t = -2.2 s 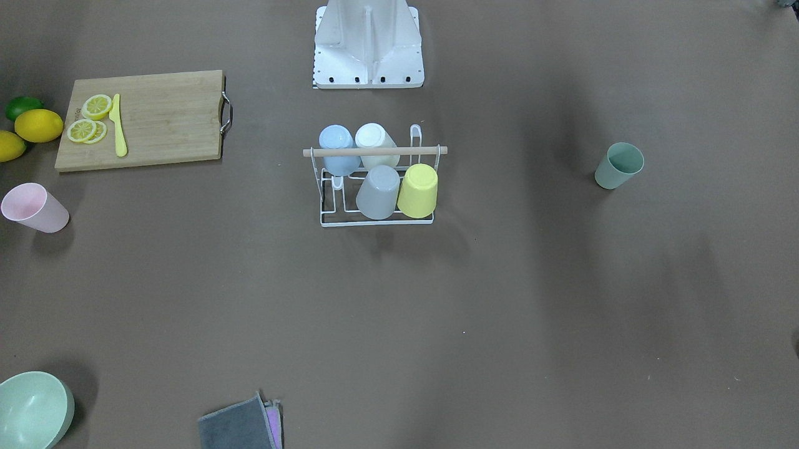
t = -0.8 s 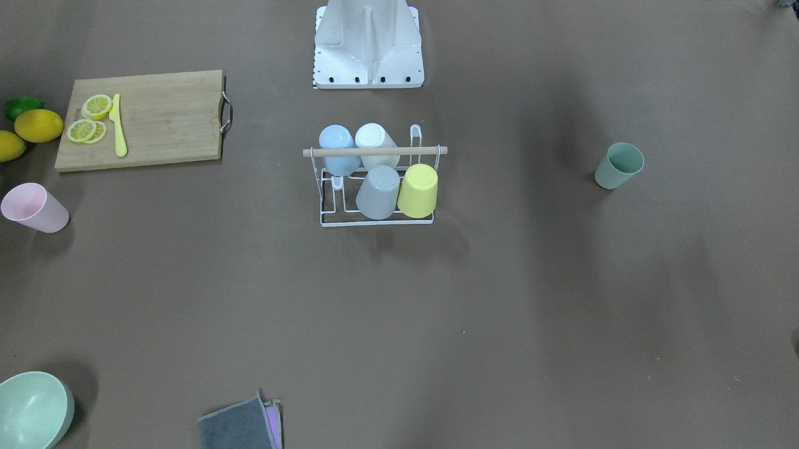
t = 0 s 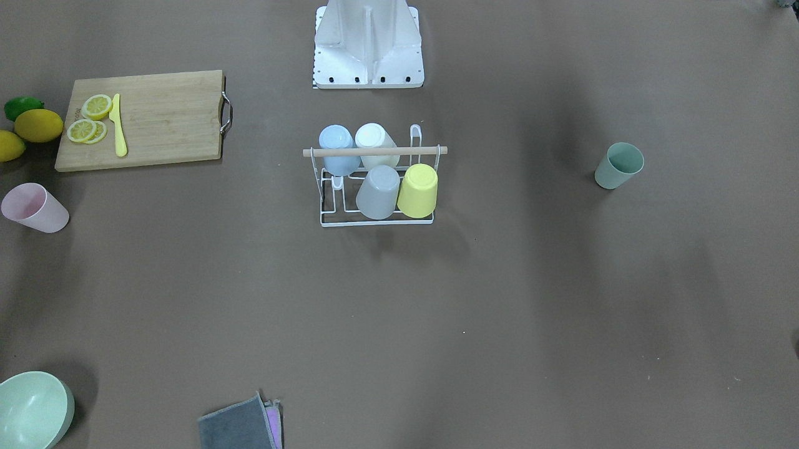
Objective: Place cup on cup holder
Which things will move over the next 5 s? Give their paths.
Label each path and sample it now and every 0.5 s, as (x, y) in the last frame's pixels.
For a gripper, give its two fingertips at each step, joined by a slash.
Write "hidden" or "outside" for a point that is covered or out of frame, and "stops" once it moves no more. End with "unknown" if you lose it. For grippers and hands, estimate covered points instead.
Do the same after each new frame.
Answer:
robot's left gripper: outside outside/(785, 179) (792, 197)/(743, 200) (730, 195)/(679, 194) (672, 181)/(624, 178) (659, 174)/(613, 174) (653, 180)/(610, 181) (645, 187)/(604, 188) (643, 187)/(604, 191) (639, 183)/(601, 186) (635, 180)/(597, 184)
robot's right gripper: outside (20, 231)/outside (42, 224)/outside (37, 223)/outside (35, 228)/outside (33, 239)/outside (39, 242)/outside (48, 236)/outside (55, 233)/(6, 236) (55, 232)/(7, 233) (59, 228)/(11, 228)

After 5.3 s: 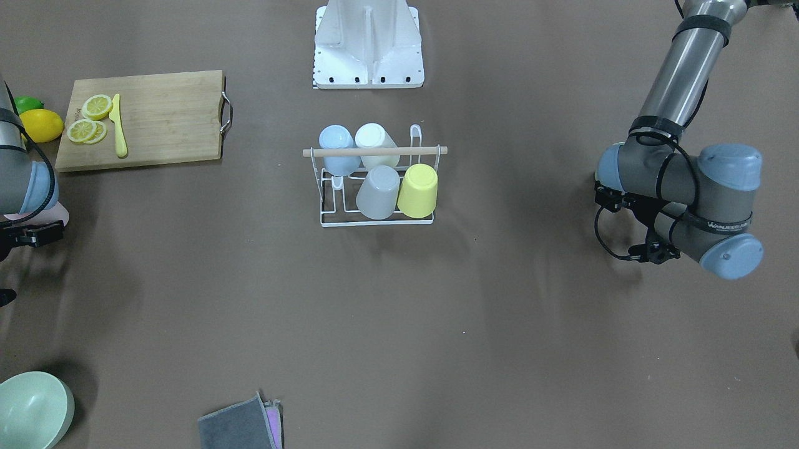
pink cup: (35, 207) hidden hidden hidden hidden hidden hidden hidden (44, 242) (58, 245) (71, 248)
mint green cup: hidden hidden hidden hidden (621, 156) hidden hidden hidden (709, 197) (703, 222) (695, 247)
robot's left gripper: (633, 180)/(596, 184) (629, 178)/(593, 182) (629, 175)/(592, 180) (627, 173)/(592, 177) (622, 170)/(597, 173) (633, 164)/(607, 167) (645, 156)/(616, 153) (685, 166)/(652, 156) (728, 209)/(689, 196) (748, 246)/(704, 231) (711, 261)/(667, 244)
robot's right gripper: (61, 225)/(14, 226) (66, 220)/(20, 222) (68, 214)/(22, 216) (75, 210)/(32, 213) (72, 209)/(39, 210) (62, 211)/(29, 213) (46, 221)/(15, 226) (69, 240)/(42, 247) (84, 249)/(64, 258) (101, 255)/(90, 263) (105, 257)/(104, 266)

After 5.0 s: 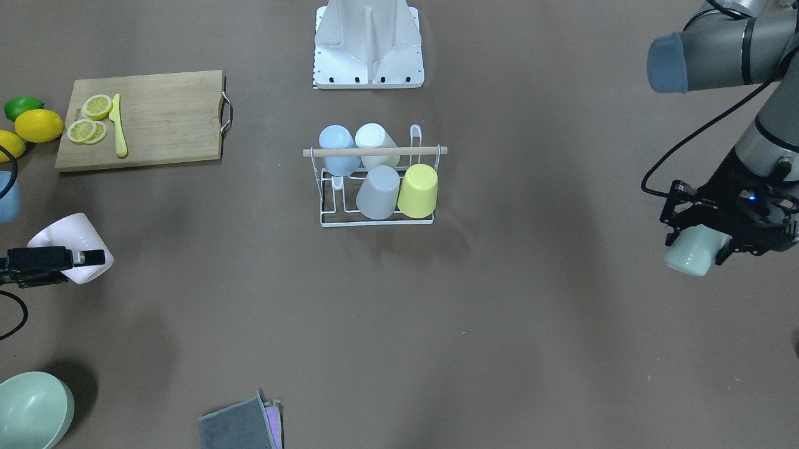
pink cup: (71, 248) (79, 239) (96, 223) (114, 206) (137, 195) (163, 187) (189, 182) (220, 188) (251, 193) (283, 177) (314, 161)
mint green cup: (698, 247) (627, 237) (613, 228) (605, 220) stops
robot's left gripper: (714, 261)/(669, 244) (639, 257)/(599, 236) (609, 232)/(572, 210) (614, 233)/(578, 216) (619, 229)/(584, 213) stops
robot's right gripper: (105, 257)/(104, 266) (103, 244)/(112, 261) (104, 222)/(123, 248) (126, 197)/(148, 228) (123, 168)/(150, 205) (152, 158)/(177, 197) (197, 153)/(220, 191) (226, 169)/(246, 206) (256, 164)/(276, 200) (287, 150)/(309, 184) (319, 131)/(341, 162)

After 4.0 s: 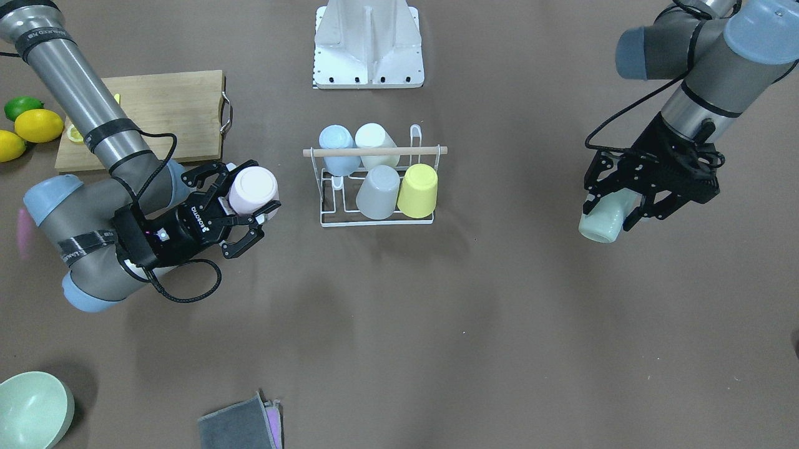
pink cup: (252, 193) (283, 177) (314, 161) (329, 154) (335, 154) (336, 157) (335, 172) (333, 186) stops
mint green cup: (609, 216) (609, 216) (609, 216) (609, 216) (609, 216) (608, 217) (605, 214) (601, 209) (580, 188) (561, 168) (516, 140)
robot's left gripper: (622, 228)/(586, 213) (622, 228)/(587, 213) (622, 228)/(587, 214) (622, 229)/(587, 214) (621, 229)/(586, 214) (621, 230)/(585, 215) (620, 230)/(585, 215) (612, 224)/(577, 207) (591, 208)/(555, 185) (574, 191)/(539, 161) (513, 162)/(480, 129)
robot's right gripper: (257, 163)/(277, 200) (288, 149)/(310, 183) (319, 131)/(342, 161) (332, 124)/(355, 153) (338, 125)/(360, 153) (337, 128)/(359, 157) (323, 137)/(352, 179) (294, 150)/(322, 198) (260, 150)/(286, 198) (191, 131)/(227, 182) (124, 178)/(160, 215)

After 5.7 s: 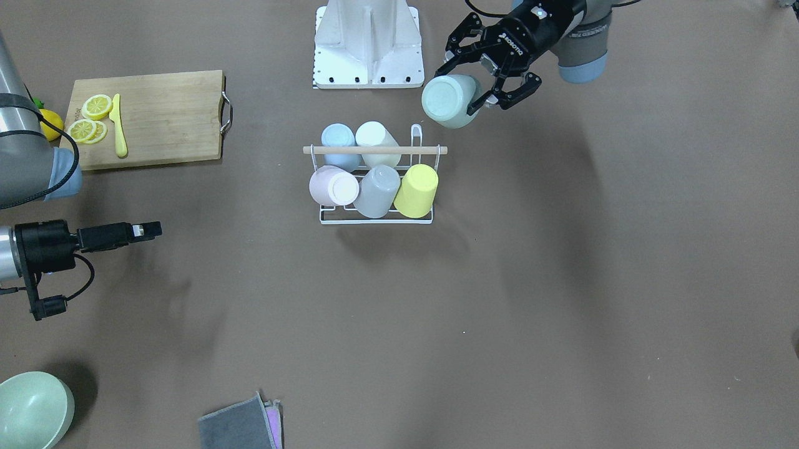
mint green cup: (452, 100) (447, 85) (440, 94) (432, 105) (425, 111) (420, 114) (415, 117) (412, 116) (412, 116) (413, 125) (415, 134)
robot's left gripper: (467, 112)/(436, 82) (461, 91)/(431, 65) (459, 100)/(428, 78) (446, 110)/(416, 89) (438, 117)/(408, 96) (431, 122)/(402, 102) (426, 124)/(398, 104) stops
robot's right gripper: (161, 227)/(156, 233) (167, 218)/(149, 221) (139, 208)/(111, 212) (93, 193)/(53, 203) (63, 167)/(22, 185) (27, 151)/outside outside outside outside outside outside

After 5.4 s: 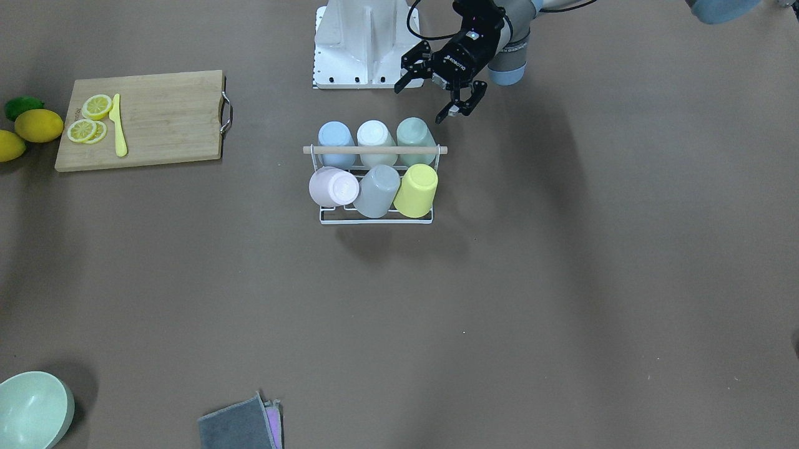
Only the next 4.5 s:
robot's left gripper: (433, 121)/(396, 93) (440, 119)/(399, 90) (461, 135)/(414, 108) (502, 202)/(449, 178) (580, 272)/(524, 252) (669, 273)/(612, 260) (762, 235)/(706, 233) outside/(798, 196) outside outside

